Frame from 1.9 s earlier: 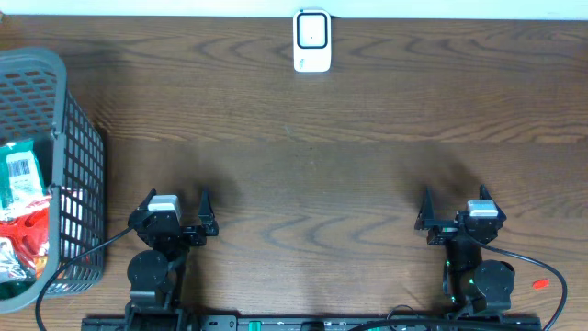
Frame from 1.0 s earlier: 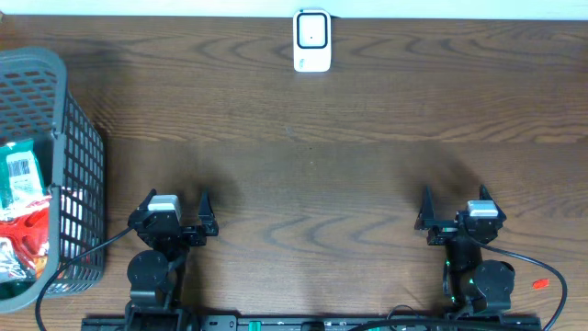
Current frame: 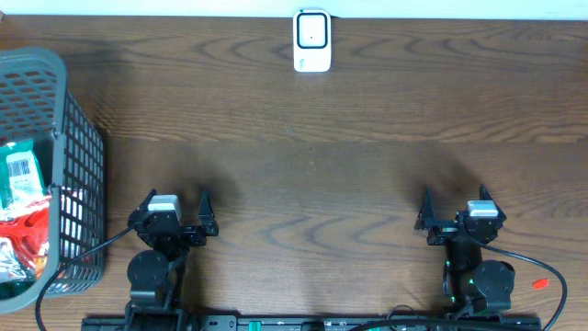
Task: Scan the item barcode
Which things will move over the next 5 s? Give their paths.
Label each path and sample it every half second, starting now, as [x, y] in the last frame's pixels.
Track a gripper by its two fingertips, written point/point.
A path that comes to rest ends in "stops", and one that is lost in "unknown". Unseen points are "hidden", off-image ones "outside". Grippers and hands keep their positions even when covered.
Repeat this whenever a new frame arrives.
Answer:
robot's left gripper: [158, 181]/[209, 184] [158, 181]/[209, 184] [158, 181]/[209, 184] [159, 180]/[210, 183] [159, 179]/[210, 183] [145, 144]/[202, 149] [144, 119]/[205, 131] [140, 90]/[204, 104] [122, 98]/[189, 113] [103, 95]/[175, 105] [6, 57]/[94, 53]
robot's right gripper: [428, 187]/[479, 186] [428, 187]/[479, 186] [428, 187]/[479, 186] [429, 186]/[479, 186] [421, 187]/[471, 183] [410, 191]/[458, 181] [396, 199]/[440, 179] [420, 164]/[469, 158] [411, 119]/[458, 124] [411, 88]/[459, 87] [407, 106]/[454, 105]

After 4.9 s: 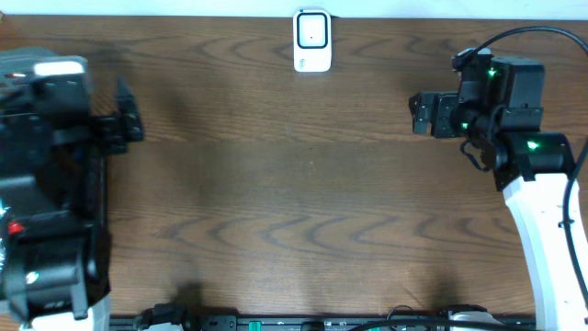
robot's left gripper: [35, 59]/[118, 59] outside outside outside outside outside outside outside/[0, 181] [5, 193]/[15, 147] [7, 190]/[18, 145] outside/[7, 166]
robot's right gripper: [411, 100]/[459, 98] [395, 156]/[436, 156] [387, 162]/[426, 161] [371, 165]/[411, 160] [370, 165]/[409, 160] [369, 165]/[408, 160] [367, 169]/[405, 165] stops

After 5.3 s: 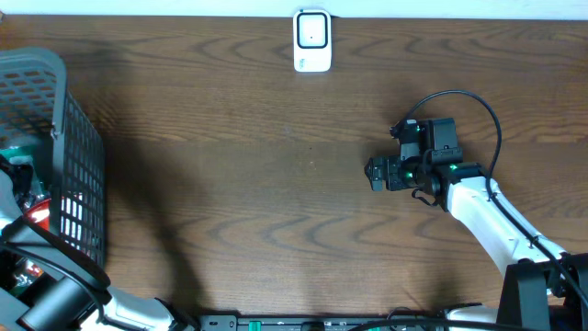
robot's left gripper: outside/[6, 174] outside/[5, 180] [4, 206]/[6, 197] [9, 207]/[9, 205] [11, 180]/[12, 179] [6, 168]/[6, 166] outside outside outside outside outside/[2, 129]

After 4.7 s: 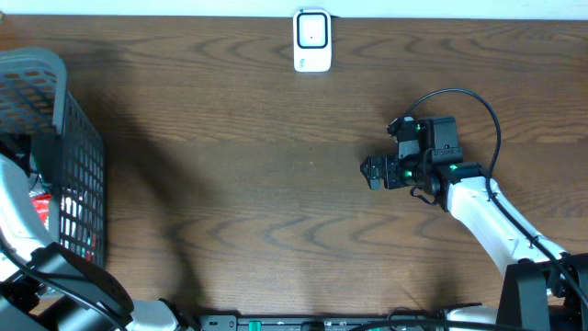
grey plastic basket: [46, 177] [46, 177] [46, 177] [46, 177] [46, 177] [46, 177] [46, 177] [47, 179] [50, 193] [53, 202] [53, 204]
red brush in clear packet: [29, 227] [29, 227] [29, 231] [29, 232] [29, 234] [29, 236] [29, 238] [29, 241] [29, 249] [29, 254] [29, 255]
robot's left gripper: outside [6, 178]/[14, 133] [14, 187]/[24, 143] [21, 210]/[33, 167] [18, 238]/[31, 196] [11, 235]/[21, 191] [15, 217]/[24, 172] [28, 224]/[38, 181] [35, 248]/[47, 207] [44, 261]/[54, 221] [51, 262]/[61, 224]

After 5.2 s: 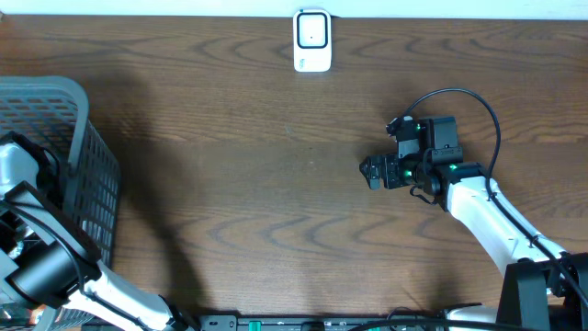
grey plastic basket: [53, 204] [53, 204] [53, 204] [53, 204] [53, 200] [53, 191] [56, 178] [57, 174] stops
green packet with barcode label: hidden hidden hidden hidden [33, 183] [32, 170] [39, 160] [44, 156] stops
red brush in clear packet: [29, 255] [30, 254] [31, 252] [32, 250] [37, 241] [40, 231] [45, 220] [46, 215] stops
robot's left gripper: [54, 262]/[64, 228] [59, 250]/[62, 238] [57, 245]/[60, 237] [51, 238]/[52, 230] [51, 223]/[52, 215] [42, 197]/[43, 189] [47, 162]/[47, 160] [26, 146]/[26, 128] [30, 154]/[34, 117] [32, 161]/[38, 125] [21, 160]/[26, 124]

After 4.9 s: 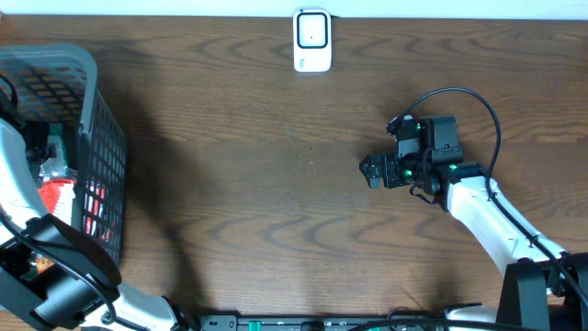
grey plastic basket: [57, 173] [57, 173] [57, 173] [57, 173] [57, 174] [59, 178] [59, 181] [60, 187] stops
green packet with barcode label: [45, 155] [45, 155] [45, 155] [45, 155] [46, 157] [48, 159] [52, 164] stops
red brush in clear packet: [46, 214] [46, 214] [47, 215] [46, 218] [46, 222] [45, 226] [41, 228] [39, 230] [39, 231] [42, 228] [47, 225]
robot's left gripper: [22, 161]/[27, 126] [33, 167]/[39, 133] [44, 184]/[51, 152] [48, 194]/[54, 167] [47, 204]/[54, 177] [54, 217]/[62, 189] [56, 233]/[67, 198] [60, 225]/[64, 212] [59, 222]/[64, 210] [62, 196]/[65, 187] [67, 178]/[68, 177]

